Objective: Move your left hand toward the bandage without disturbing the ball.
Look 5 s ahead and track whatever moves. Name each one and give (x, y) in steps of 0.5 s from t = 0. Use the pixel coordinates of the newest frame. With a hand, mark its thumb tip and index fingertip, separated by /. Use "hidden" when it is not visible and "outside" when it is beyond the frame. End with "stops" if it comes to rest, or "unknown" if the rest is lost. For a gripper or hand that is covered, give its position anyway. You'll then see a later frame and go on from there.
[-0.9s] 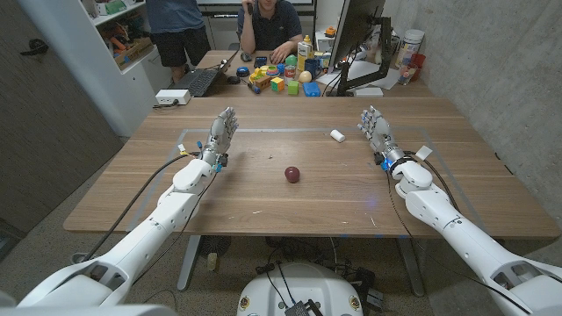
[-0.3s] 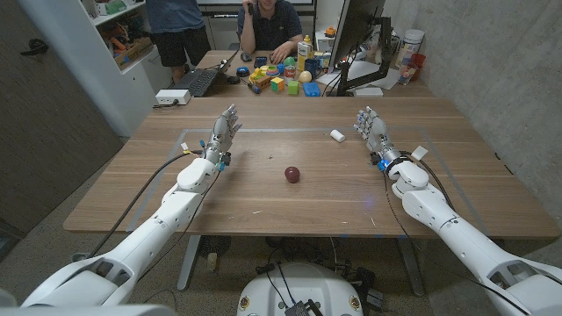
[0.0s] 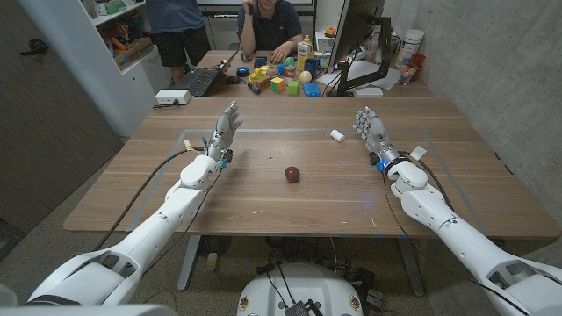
left robot hand: (229, 113)/(234, 102) (238, 99)/(243, 87) (250, 85)/(256, 72) (263, 75)/(271, 64) (280, 70)/(289, 59) (298, 68)/(307, 62) (312, 70)/(320, 68) (321, 76)/(327, 75) (328, 84)/(335, 85) (335, 89)/(344, 95) (343, 93)/(352, 101)

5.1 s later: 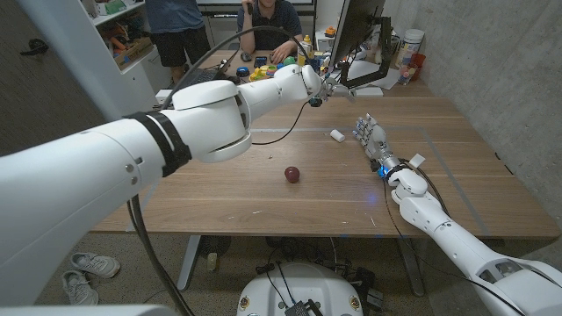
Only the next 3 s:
left robot hand: (344, 94)/(354, 102) (346, 99)/(356, 108) (345, 107)/(354, 116) (343, 113)/(352, 123) (340, 119)/(350, 128) stops

